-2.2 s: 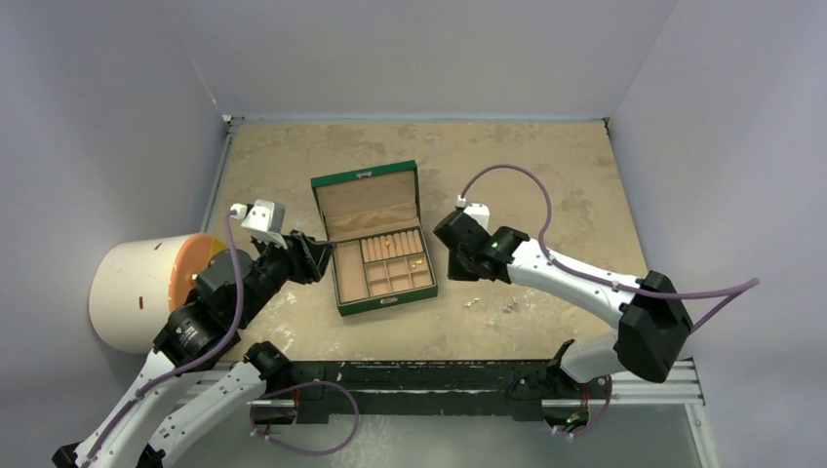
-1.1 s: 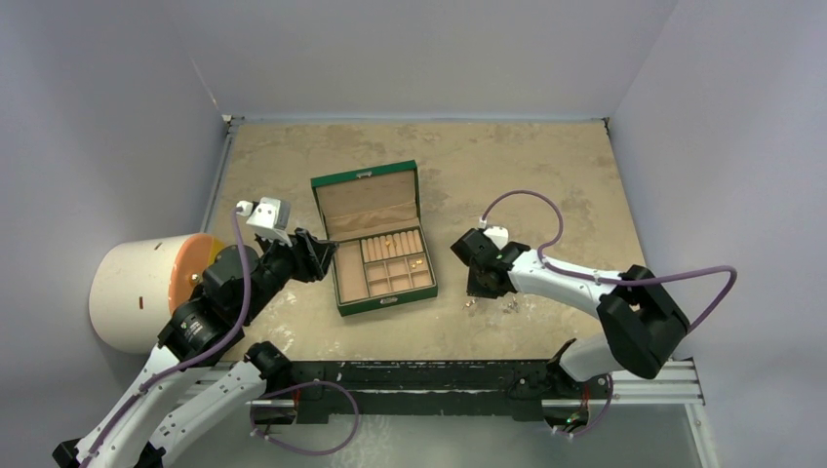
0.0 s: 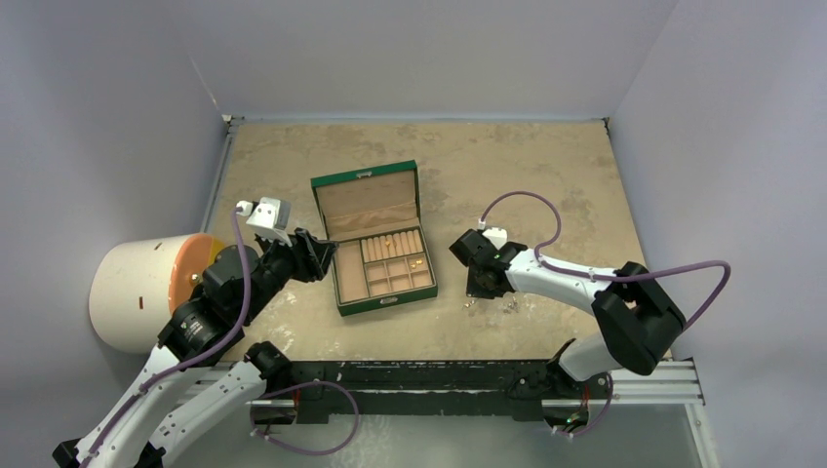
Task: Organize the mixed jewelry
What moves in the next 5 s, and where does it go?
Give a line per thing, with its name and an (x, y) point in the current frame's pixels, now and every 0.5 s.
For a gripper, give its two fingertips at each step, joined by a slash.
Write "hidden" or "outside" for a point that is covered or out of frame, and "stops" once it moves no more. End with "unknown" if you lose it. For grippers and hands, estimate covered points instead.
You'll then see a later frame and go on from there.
small gold earring: (470, 303) (465, 292) (446, 270) (418, 259) (399, 261) (395, 266) stops
robot's right gripper: (478, 293)/(478, 293) (474, 282)/(474, 282) (451, 256)/(451, 256) (417, 243)/(417, 243) (395, 251)/(395, 251) (395, 255)/(395, 255) (393, 266)/(395, 265) (395, 257)/(402, 256) (448, 266)/(456, 266) (500, 290)/(508, 292) (512, 303)/(519, 307)

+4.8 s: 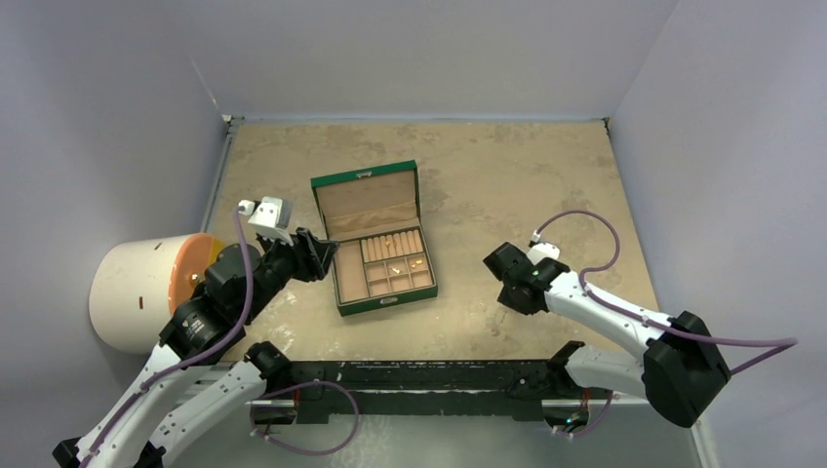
small silver earring: hidden hidden (512, 302) (506, 294) (495, 281) (479, 268) (438, 253) (399, 257) (393, 262) stops
robot's right gripper: (509, 299)/(517, 303) (514, 300)/(521, 305) (514, 292)/(519, 296) (506, 287)/(507, 287) (495, 275)/(496, 275) (480, 264)/(481, 264) (440, 248)/(441, 248) (401, 254)/(402, 253) (395, 259)/(396, 259) (395, 263)/(397, 263) (402, 267)/(407, 266)

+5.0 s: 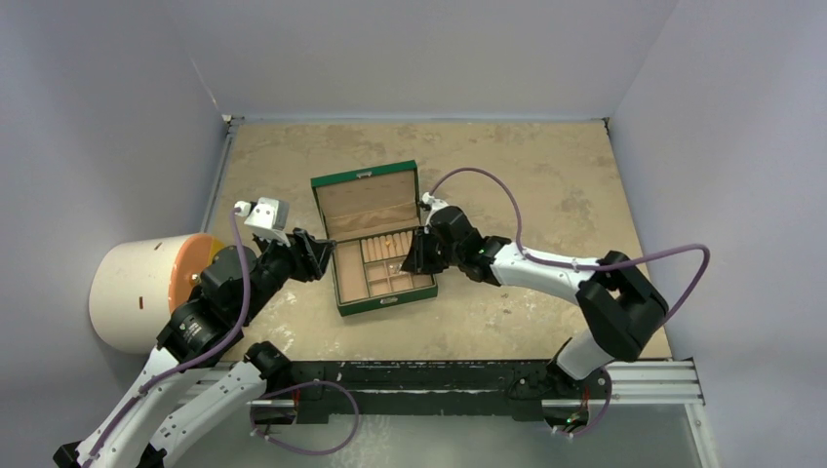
robot's right gripper: (403, 266)/(409, 266) (441, 262)/(448, 262) (492, 290)/(501, 292) (504, 307)/(512, 311) (506, 309)/(512, 312) (509, 309)/(511, 310) (509, 307)/(509, 307) (499, 287)/(499, 287) (461, 261)/(461, 261) (416, 261)/(416, 261) (389, 267)/(389, 267)

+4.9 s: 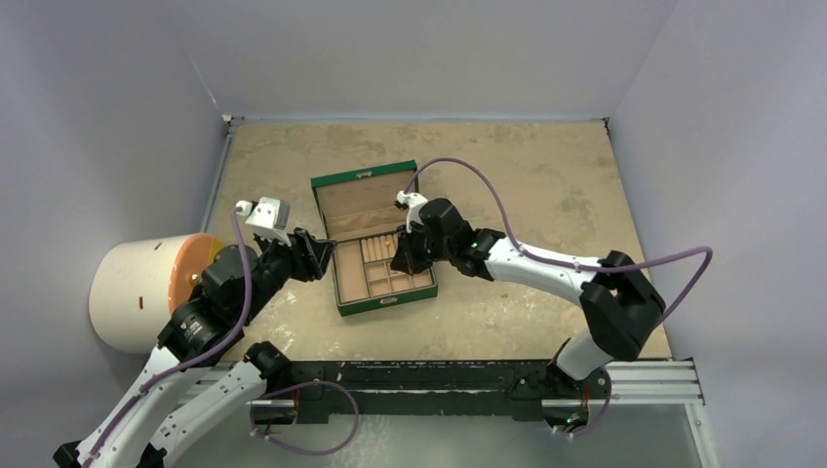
robot's right gripper: (392, 266)/(392, 266) (375, 267)/(375, 267) (367, 272)/(367, 272) (373, 267)/(373, 267) (372, 267)/(376, 265) (402, 264)/(409, 261) (472, 274)/(481, 275) (499, 286)/(508, 289) (504, 290)/(512, 293) (503, 291)/(505, 292) (502, 291)/(502, 291)

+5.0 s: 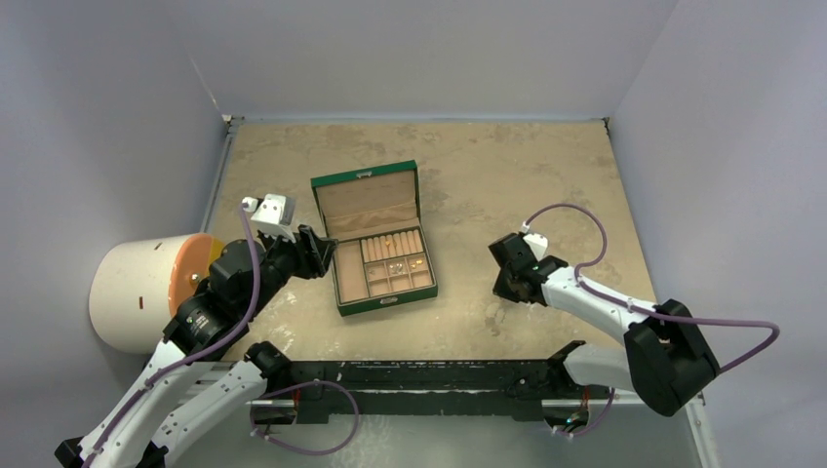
robot's right gripper: (501, 291)/(502, 291) (481, 271)/(481, 271) (433, 253)/(433, 253) (393, 261)/(393, 261) (378, 270)/(378, 270) (376, 269)/(377, 268) (375, 266)/(380, 265) (406, 217)/(408, 216) (439, 171)/(439, 171) (417, 162)/(417, 162) (407, 168)/(407, 168)

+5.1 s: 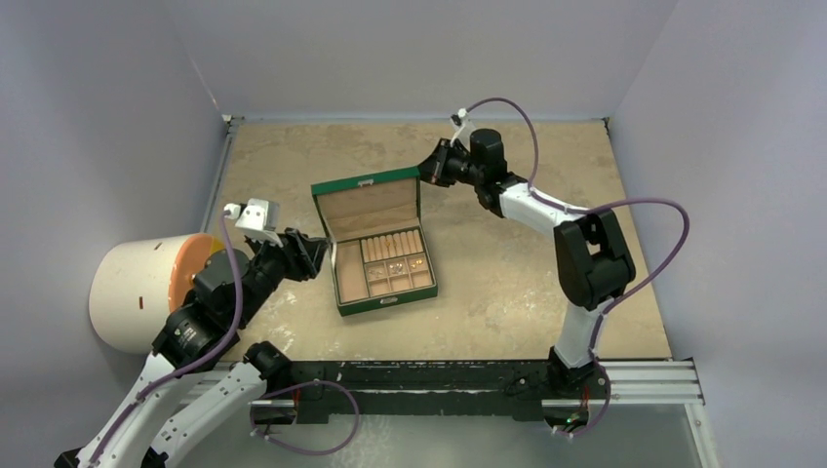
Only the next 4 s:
green jewelry box: (376, 240) (382, 264) stops
robot's left gripper: (308, 234)/(327, 238) (311, 228)/(330, 232) (331, 240)/(349, 243) (358, 265)/(372, 266) (368, 277)/(370, 276) (373, 286)/(374, 286) (375, 285)/(376, 285) (367, 267)/(378, 266) (330, 227)/(367, 226)
robot's right gripper: (409, 173)/(409, 173) (410, 200)/(410, 200) (414, 213)/(414, 213) (400, 264)/(400, 264) (397, 286)/(397, 286) (398, 283)/(398, 283) (399, 283)/(399, 283) (413, 277)/(425, 272) (475, 235)/(513, 235)

